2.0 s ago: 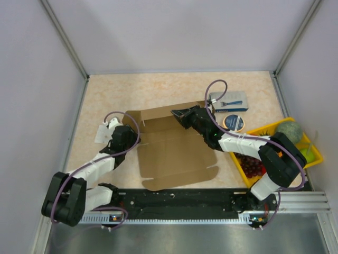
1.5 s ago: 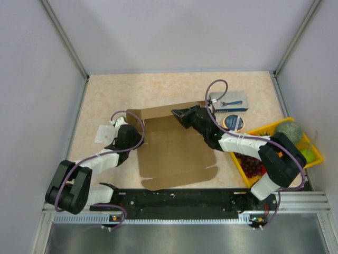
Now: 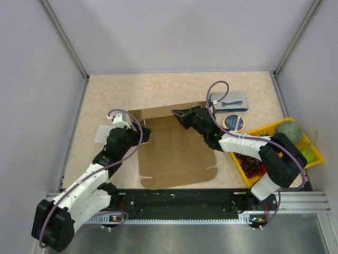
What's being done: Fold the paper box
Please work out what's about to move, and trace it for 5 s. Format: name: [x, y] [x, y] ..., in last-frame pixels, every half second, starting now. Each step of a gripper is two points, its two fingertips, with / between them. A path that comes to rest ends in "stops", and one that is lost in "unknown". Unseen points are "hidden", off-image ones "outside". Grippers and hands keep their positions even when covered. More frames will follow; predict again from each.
robot's left gripper: [140, 132]/[150, 129] [128, 134]/[141, 130] [133, 127]/[134, 127] [142, 133]/[142, 133] [147, 130]/[151, 130] [142, 130]/[149, 130] [138, 128]/[149, 130] [118, 127]/[128, 124] [134, 127]/[143, 127] [136, 124]/[144, 125] [139, 128]/[147, 129]

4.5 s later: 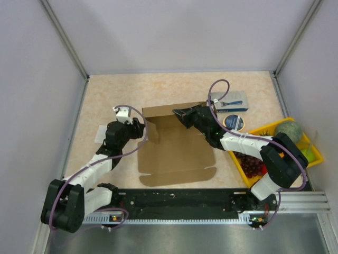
robot's left gripper: [136, 124]/[145, 125] [140, 129]/[148, 130] [145, 128]/[153, 130] [143, 122]/[148, 122] [148, 117]/[148, 117] [136, 130]/[150, 127] [135, 125]/[150, 122] [140, 122]/[150, 117] [135, 118]/[147, 115] [132, 118]/[147, 117] [134, 116]/[148, 113]
robot's right gripper: [174, 111]/[174, 111] [173, 111]/[173, 111] [173, 111]/[173, 111] [173, 111]/[173, 111] [177, 108]/[177, 108] [174, 111]/[174, 111] [172, 113]/[174, 118] [168, 120]/[179, 126] [205, 119]/[220, 116] [210, 118]/[223, 116] [192, 93]/[203, 94]

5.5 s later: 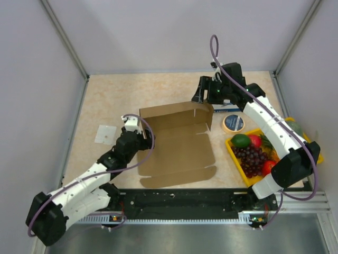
brown cardboard box: [176, 144] [176, 144] [175, 144] [173, 144] [172, 145] [172, 141] [171, 138] [170, 137] [171, 136] [172, 138] [172, 139]
robot's left gripper: [140, 135]/[154, 135] [139, 125]/[146, 125] [143, 122]/[143, 122] [139, 120]/[139, 120] [138, 121]/[138, 121] [133, 122]/[133, 122] [129, 120]/[129, 120] [128, 121]/[128, 121] [129, 120]/[129, 120] [133, 120]/[133, 120] [133, 122]/[133, 122]
robot's right gripper: [193, 100]/[205, 101] [195, 104]/[206, 105] [195, 105]/[204, 107] [191, 107]/[197, 109] [187, 102]/[187, 102] [191, 106]/[202, 107] [201, 125]/[202, 125] [201, 117]/[206, 116] [201, 115]/[205, 114] [195, 118]/[197, 117] [185, 122]/[189, 120]

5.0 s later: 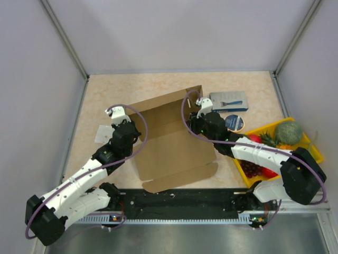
brown cardboard box: [172, 139] [171, 141] [166, 148] [166, 151] [166, 151] [167, 152] [167, 153] [167, 155] [168, 154] stops
robot's left gripper: [133, 122]/[133, 122] [131, 124]/[131, 124] [131, 124]/[131, 124] [136, 123]/[136, 123] [137, 123]/[137, 123] [138, 127]/[138, 127] [138, 127]/[138, 127] stops
robot's right gripper: [185, 122]/[190, 120] [182, 128]/[189, 126] [201, 119]/[213, 109] [199, 116]/[206, 110] [201, 117]/[205, 115] [199, 120]/[199, 120] [193, 122]/[200, 120] [191, 131]/[196, 125] [187, 128]/[195, 124] [188, 131]/[196, 126] [185, 130]/[190, 123]

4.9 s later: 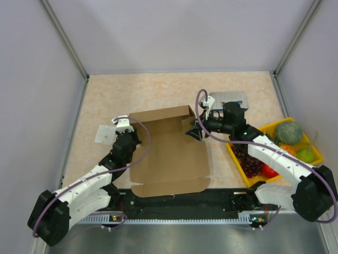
robot's right gripper: [185, 132]/[190, 124] [186, 122]/[188, 120] [175, 128]/[178, 126] [212, 107]/[221, 101] [212, 115]/[216, 111] [199, 125]/[201, 120] [186, 130]/[191, 124] [186, 123]/[193, 119] [188, 115]/[191, 114] [185, 112]/[185, 112] [188, 123]/[204, 117]

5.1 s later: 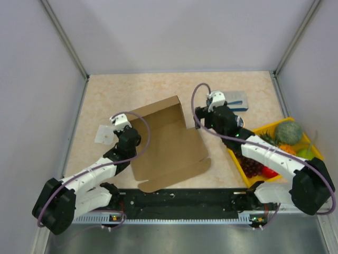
brown cardboard box: [166, 146] [165, 149] [165, 149] [165, 149] [165, 147] [165, 147] [165, 146] [166, 140] [169, 128] [164, 124] [157, 117]
robot's left gripper: [129, 128]/[129, 128] [125, 130]/[136, 126] [126, 128]/[143, 125] [123, 123]/[136, 119] [125, 120]/[136, 117] [125, 121]/[138, 118] [152, 127]/[163, 134] [179, 163]/[187, 182] [181, 155]/[184, 161] [177, 143]/[184, 157] [177, 137]/[177, 137]
robot's right gripper: [194, 117]/[211, 112] [170, 84]/[171, 84] [171, 107]/[171, 107] [172, 102]/[172, 102] [178, 100]/[187, 102] [209, 153]/[219, 155] [202, 167]/[207, 169] [200, 156]/[200, 156] [201, 151]/[201, 151] [201, 147]/[201, 147] [209, 130]/[220, 135]

